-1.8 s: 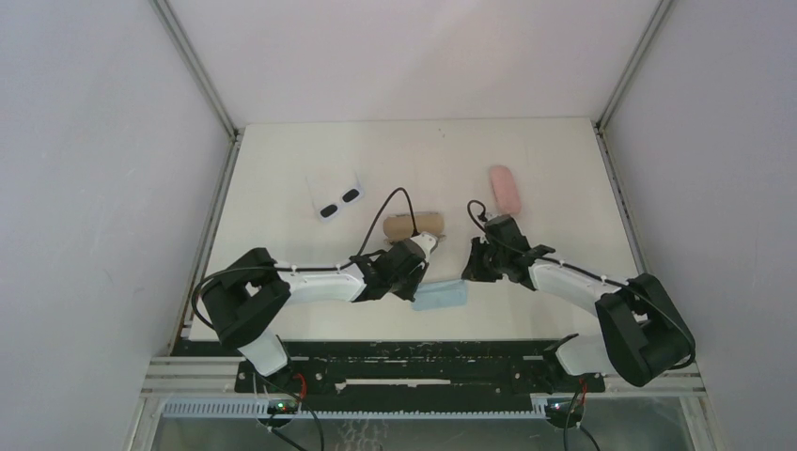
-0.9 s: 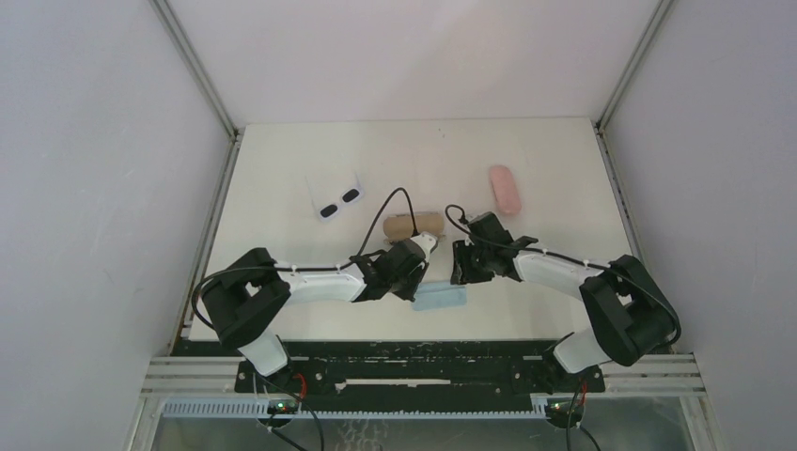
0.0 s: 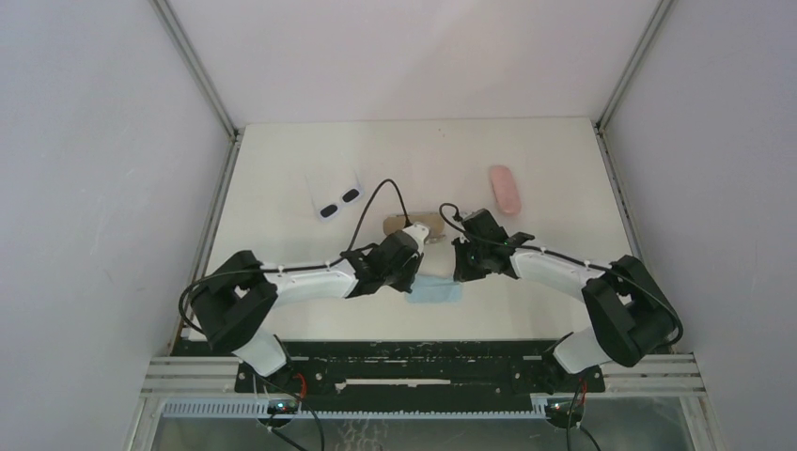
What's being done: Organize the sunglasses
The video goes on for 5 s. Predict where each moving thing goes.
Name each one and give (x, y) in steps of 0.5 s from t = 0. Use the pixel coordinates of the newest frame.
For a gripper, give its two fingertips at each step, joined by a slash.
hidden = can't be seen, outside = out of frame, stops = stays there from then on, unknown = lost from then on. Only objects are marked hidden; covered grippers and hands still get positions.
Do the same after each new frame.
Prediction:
light blue cloth: (433, 290) (427, 272) (422, 248) (414, 234) (412, 228) stops
left gripper: (410, 288)/(412, 283) (403, 271)/(405, 266) (398, 250)/(400, 245) (394, 235)/(396, 230) (394, 227)/(396, 222) stops
right gripper: (453, 277)/(457, 280) (447, 261)/(451, 265) (439, 237)/(443, 241) (432, 223)/(436, 227) (432, 219)/(436, 222) stops

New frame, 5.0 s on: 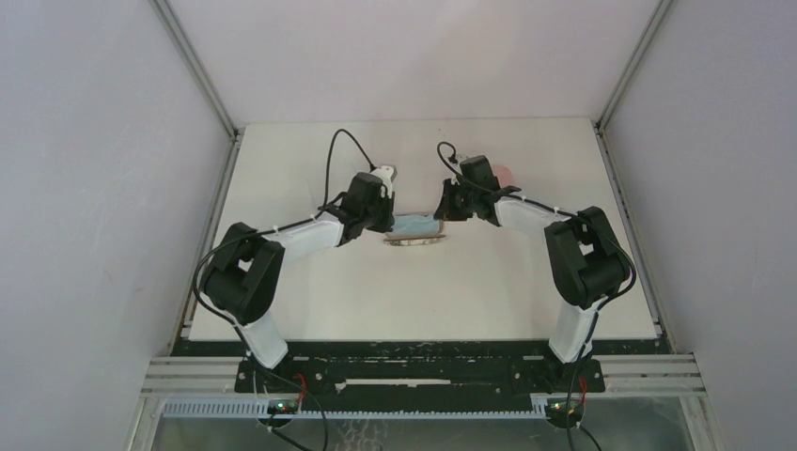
left gripper: (391, 228)/(392, 223) (390, 229)/(391, 224) (390, 229)/(391, 224) (390, 231)/(393, 221) (392, 232)/(395, 218) (391, 230)/(395, 215) (375, 221)/(380, 209) (333, 226)/(340, 214) (320, 222)/(330, 213) stops
right gripper: (433, 216)/(437, 219) (433, 215)/(436, 218) (432, 214)/(436, 218) (432, 214)/(438, 219) (434, 211)/(442, 218) (436, 207)/(445, 214) (443, 208)/(452, 217) (453, 222)/(462, 232) (455, 227)/(464, 237) stops

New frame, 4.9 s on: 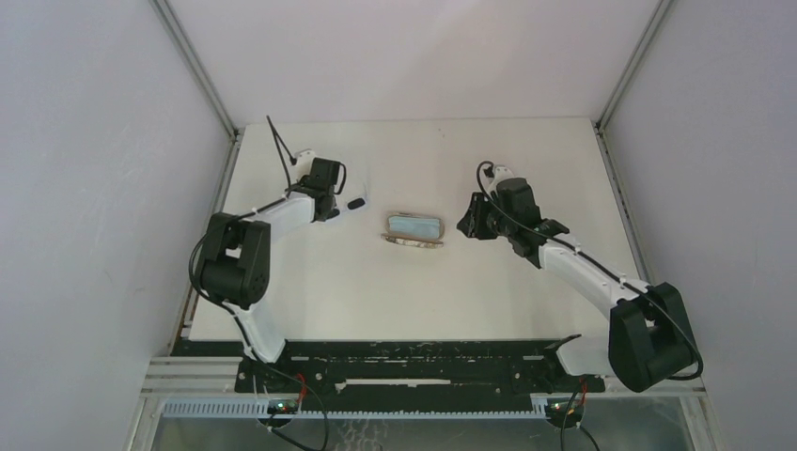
white sunglasses: (342, 203) (356, 218) (372, 265) (372, 275) (371, 277) (370, 275) (370, 275) (370, 275) (370, 275) (370, 276) (381, 273)
left gripper: (321, 217)/(325, 214) (330, 232)/(332, 228) (342, 273)/(343, 269) (346, 289)/(348, 285) (342, 295)/(351, 285) (330, 277)/(341, 263) (316, 267)/(324, 255) (308, 272)/(318, 262) stops
right gripper: (457, 227)/(467, 237) (469, 230)/(480, 246) (482, 244)/(494, 261) (485, 251)/(499, 269) (488, 253)/(501, 271) (476, 256)/(490, 273) (427, 261)/(438, 275) (387, 265)/(396, 278) (373, 269)/(381, 282) (371, 276)/(376, 285) (387, 276)/(390, 283)

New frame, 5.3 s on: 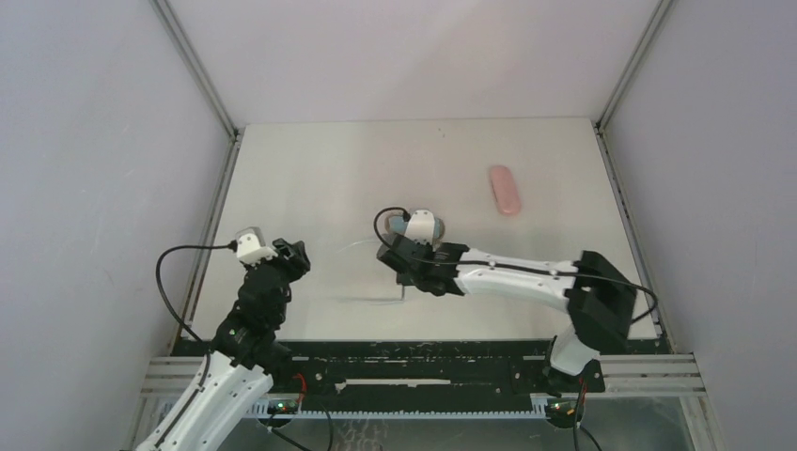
white sunglasses: (390, 270) (448, 287) (462, 288) (460, 289) (459, 289) (459, 284) (456, 277) (442, 280) (437, 276) (434, 273) (431, 273)
left gripper: (301, 272)/(310, 262) (306, 275)/(316, 265) (308, 275)/(318, 265) (308, 275)/(318, 266) (309, 275)/(319, 267) (308, 275)/(317, 266) (311, 274)/(320, 263) (347, 273)/(353, 256) (368, 279)/(374, 259) (388, 284)/(393, 264) (411, 287)/(415, 265)
right gripper: (398, 275)/(401, 282) (456, 288)/(460, 294) (470, 285)/(473, 290) (469, 285)/(471, 290) (469, 285)/(471, 290) (470, 282)/(472, 287) (469, 277)/(471, 283) (454, 278)/(456, 284) (446, 273)/(448, 280) (442, 270)/(444, 277) (439, 270)/(441, 277)

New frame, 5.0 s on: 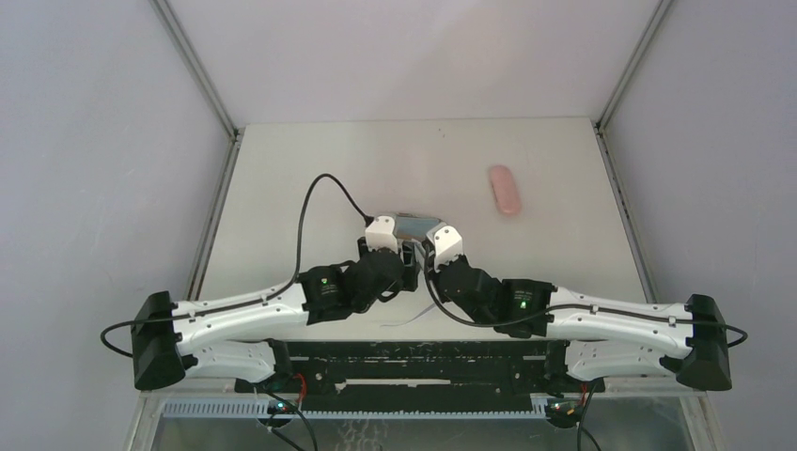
white sunglasses: (431, 273) (466, 251) (461, 254) (455, 258) (453, 259) (466, 255) (484, 249) (483, 244) (483, 241) (476, 239) (466, 237)
left gripper: (413, 288)/(417, 265) (404, 282)/(410, 257) (412, 283)/(419, 259) (421, 285)/(429, 261) (430, 285)/(438, 258) (426, 286)/(434, 256) (406, 288)/(411, 261) (398, 267)/(402, 242) (395, 249)/(399, 228) (398, 238)/(402, 218) (403, 232)/(407, 212)
right gripper: (438, 270)/(441, 277) (466, 250)/(469, 256) (461, 252)/(463, 258) (455, 256)/(456, 261) (453, 257)/(454, 262) (466, 252)/(467, 257) (484, 246)/(485, 251) (483, 242)/(484, 247) (481, 239)/(483, 244) (475, 237)/(476, 242) (464, 235)/(466, 239)

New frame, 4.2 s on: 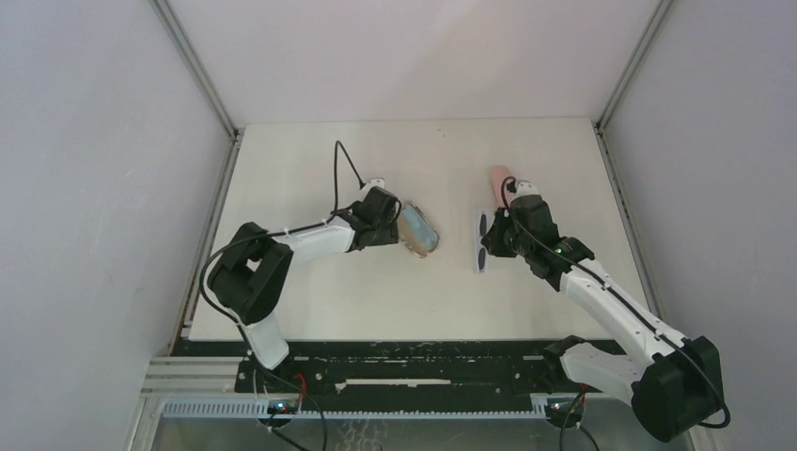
white sunglasses: (482, 240) (471, 238) (460, 236) (450, 230) (441, 221) (436, 218) (433, 221) stops
left gripper: (396, 242)/(400, 222) (401, 236)/(404, 215) (405, 229)/(409, 208) (408, 226)/(411, 204) stops
right gripper: (481, 238)/(482, 243) (470, 236)/(471, 240) (459, 234)/(460, 238) (450, 228)/(451, 231) (441, 218)/(442, 222) (436, 215)/(437, 219) (433, 219)/(434, 223) (429, 222)/(430, 225) (429, 223)/(430, 227) (431, 223)/(435, 228) (434, 219)/(440, 225)

